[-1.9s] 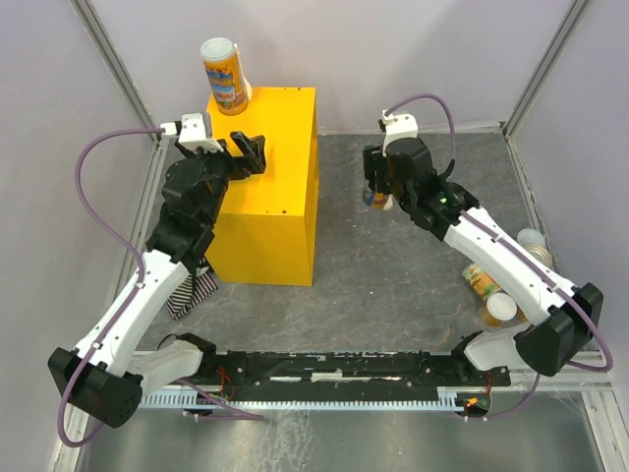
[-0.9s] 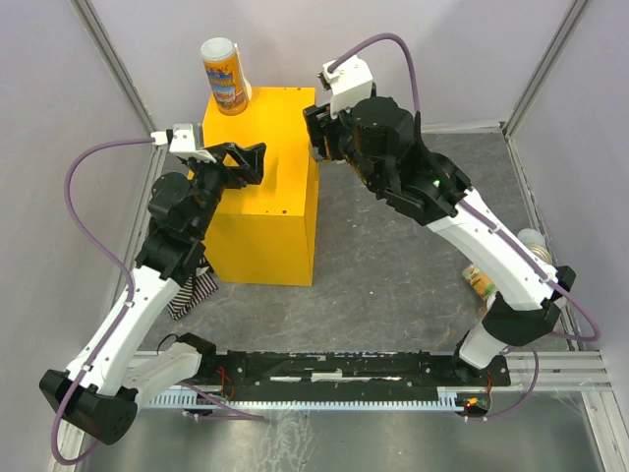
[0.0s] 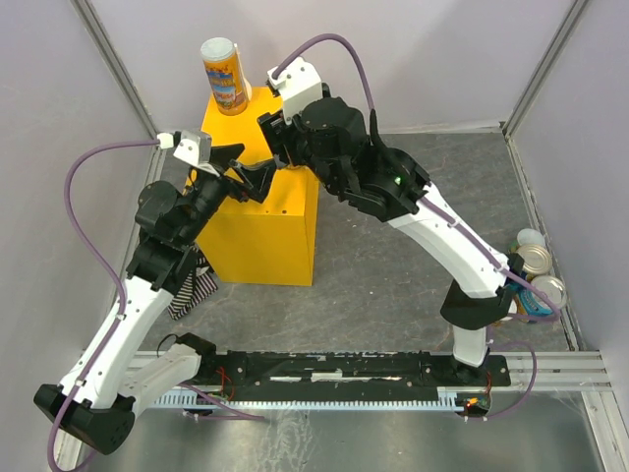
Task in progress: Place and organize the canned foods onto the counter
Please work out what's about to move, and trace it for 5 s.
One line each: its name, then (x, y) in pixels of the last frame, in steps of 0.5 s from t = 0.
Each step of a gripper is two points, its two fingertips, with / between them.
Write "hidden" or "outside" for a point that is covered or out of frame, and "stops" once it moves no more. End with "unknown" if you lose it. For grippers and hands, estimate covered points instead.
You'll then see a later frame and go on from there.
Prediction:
tall blue and yellow can with white lid and spoon: (288, 135) (285, 135) (283, 136) (283, 136) (283, 136) (283, 136) (283, 135) (282, 127) (278, 114) (280, 99) (283, 89)
robot's left gripper: (244, 145)/(276, 159) (249, 147)/(280, 164) (254, 146)/(284, 163) (258, 141)/(288, 158) (261, 138)/(291, 155) (266, 134)/(296, 150) (271, 133)/(296, 146) (267, 128)/(291, 137) (263, 117)/(289, 123) (263, 106)/(290, 108) (267, 100)/(295, 101)
robot's right gripper: (274, 133)/(306, 115) (266, 132)/(299, 115) (264, 130)/(297, 114) (263, 113)/(302, 97) (259, 115)/(298, 99) (267, 105)/(308, 90) (288, 94)/(329, 82) (299, 95)/(340, 84) (316, 94)/(357, 84) (347, 113)/(388, 105) (377, 134)/(418, 129)

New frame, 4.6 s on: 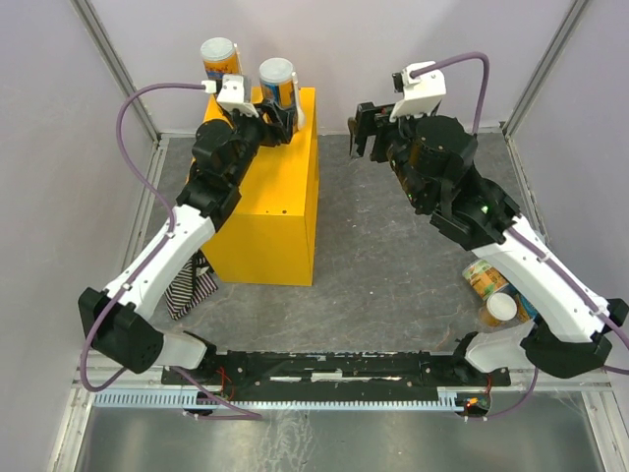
tall blue and yellow can with white lid and spoon: (280, 95) (283, 87) (283, 81) (280, 77) stops
robot's left gripper: (264, 105)/(291, 107) (268, 99)/(296, 100) (270, 92)/(297, 93) (262, 88)/(289, 88) (262, 88)/(294, 89) (260, 94)/(294, 95) (252, 100)/(286, 100) (249, 108)/(283, 108) (262, 118)/(295, 121) (274, 148)/(302, 153) (271, 161)/(297, 168)
robot's right gripper: (352, 117)/(393, 110) (382, 135)/(423, 131) (387, 141)/(428, 137) (385, 142)/(427, 137) (385, 143)/(426, 138) (384, 144)/(425, 139) (381, 147)/(422, 141) (410, 156)/(452, 156) (440, 200)/(481, 208) (443, 238)/(478, 254) (462, 250)/(489, 274)

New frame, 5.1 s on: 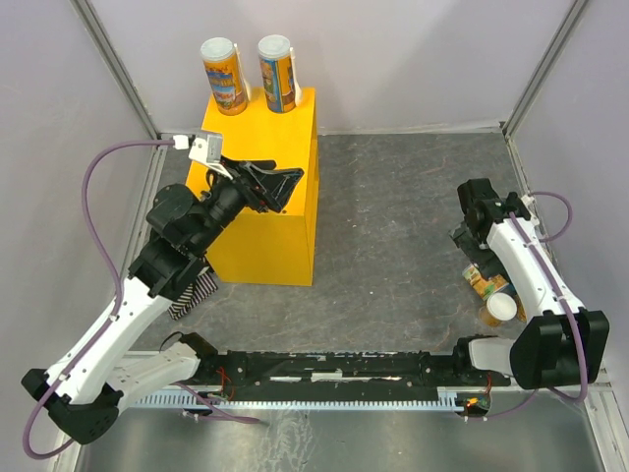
robot's right gripper: (462, 248)/(485, 276) (473, 245)/(477, 278) (483, 251)/(480, 283) (480, 257)/(476, 287) (479, 259)/(474, 288) (476, 261)/(471, 286) (474, 265)/(472, 283) (468, 268)/(469, 278) (450, 235)/(456, 249) (494, 240)/(502, 262) (496, 254)/(505, 275)

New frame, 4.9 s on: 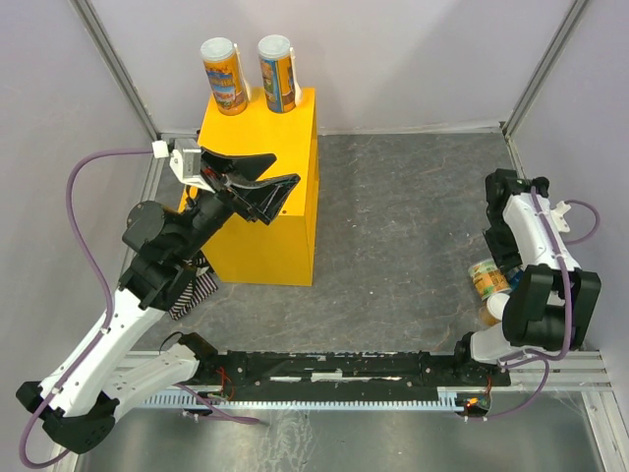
short orange and green can: (488, 279) (487, 279) (485, 280) (475, 281) (474, 282) (473, 283) (449, 285) (417, 287) (405, 287) stops
robot's right gripper: (496, 254)/(505, 275) (492, 259)/(501, 278) (481, 262)/(493, 280) (441, 251)/(456, 267) (462, 239)/(476, 256) (478, 256)/(491, 272) (454, 271)/(468, 285) (431, 244)/(449, 260) (402, 231)/(432, 239) (389, 263)/(424, 264) (392, 282)/(426, 280)

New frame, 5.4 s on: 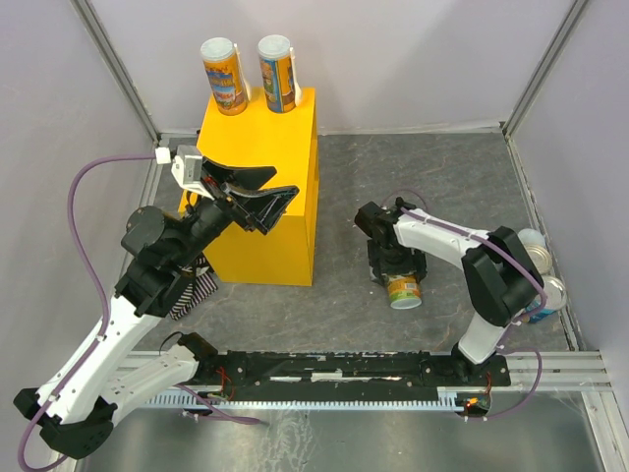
short orange and green can: (404, 288) (397, 276) (396, 248) (385, 201) (346, 159) (304, 153) (269, 150) (248, 144) stops
robot's left gripper: (274, 168)/(295, 185) (273, 170)/(295, 187) (270, 167)/(292, 184) (265, 163)/(288, 177) (259, 160)/(284, 170) (237, 163)/(264, 169) (215, 176)/(246, 180) (206, 186)/(239, 189) (203, 190)/(236, 193) (221, 180)/(255, 183) (230, 169)/(267, 170)
robot's right gripper: (386, 284)/(418, 281) (387, 283)/(414, 280) (382, 245)/(411, 245) (374, 183)/(407, 184) (328, 141)/(362, 133) (283, 144)/(316, 130) (251, 147)/(282, 130) (229, 144)/(259, 127) (219, 136)/(257, 117) (237, 127)/(276, 109) (284, 136)/(324, 121)

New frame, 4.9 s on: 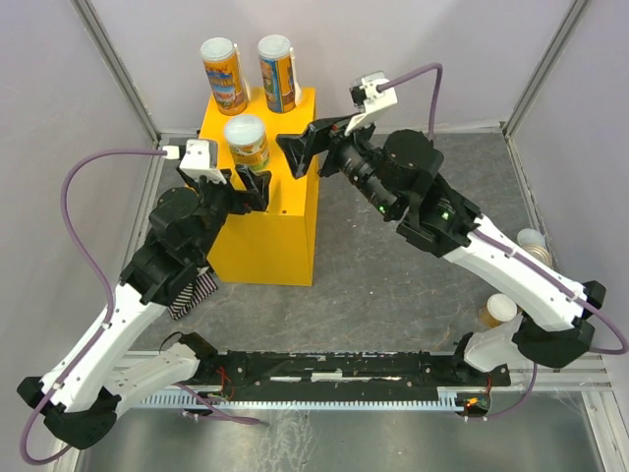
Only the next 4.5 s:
short orange and green can: (248, 143) (253, 138) (254, 137) (256, 136) (258, 135) (248, 138) (236, 149) (227, 154) (220, 156) (213, 157)
robot's left gripper: (229, 170)/(266, 172) (240, 161)/(278, 162) (232, 151)/(271, 149) (238, 143)/(278, 142) (240, 140)/(274, 139) (229, 144)/(264, 141) (215, 157)/(250, 154) (210, 166)/(245, 164) (199, 168)/(236, 164) (192, 164)/(232, 158)
robot's right gripper: (279, 135)/(320, 120) (307, 140)/(348, 126) (323, 146)/(362, 133) (330, 150)/(369, 137) (337, 155)/(375, 143) (341, 155)/(379, 143) (334, 156)/(373, 145) (330, 161)/(369, 150) (325, 158)/(365, 147) (325, 154)/(366, 144)

